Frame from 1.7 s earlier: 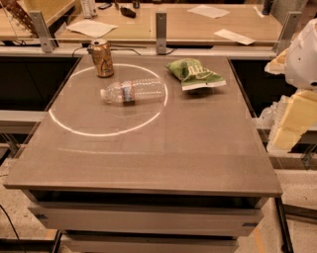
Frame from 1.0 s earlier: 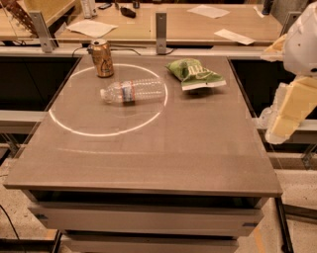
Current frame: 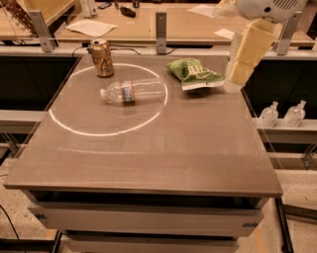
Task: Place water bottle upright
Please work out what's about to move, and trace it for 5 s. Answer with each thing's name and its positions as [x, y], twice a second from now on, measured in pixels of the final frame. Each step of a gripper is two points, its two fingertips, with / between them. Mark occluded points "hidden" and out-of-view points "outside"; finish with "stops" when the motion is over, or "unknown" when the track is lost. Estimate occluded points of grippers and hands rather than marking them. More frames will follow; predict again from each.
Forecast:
robot gripper: [231, 89]/[230, 76] [212, 91]/[212, 79] [193, 94]/[193, 81] [187, 90]/[187, 78] [181, 87]/[181, 74] [172, 83]/[172, 71] [159, 83]/[159, 72] [149, 86]/[149, 74] [146, 91]/[146, 77] [144, 95]/[144, 80] [141, 100]/[142, 82]

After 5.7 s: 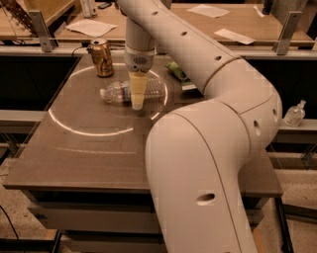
clear plastic water bottle: [134, 91] [132, 90] [131, 83] [132, 64] [131, 55] [125, 55] [122, 54] [121, 63] [120, 74] [120, 85] [120, 92]
robot gripper: [137, 107]/[139, 85] [136, 104]/[137, 85] [135, 97]/[136, 79] [134, 80]/[136, 63] [131, 73]/[132, 56] [119, 72]/[122, 55] [115, 71]/[119, 55] [112, 77]/[116, 62] [110, 87]/[114, 72] [109, 98]/[113, 82] [109, 105]/[113, 89]

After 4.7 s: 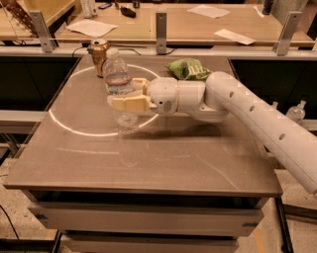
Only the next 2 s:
clear plastic water bottle: [120, 88] [120, 94] [118, 98] [117, 100] [117, 101]
robot gripper: [109, 101]/[113, 85] [109, 107]/[113, 91] [107, 111]/[111, 95] [112, 121]/[115, 95] [129, 141]/[127, 88]

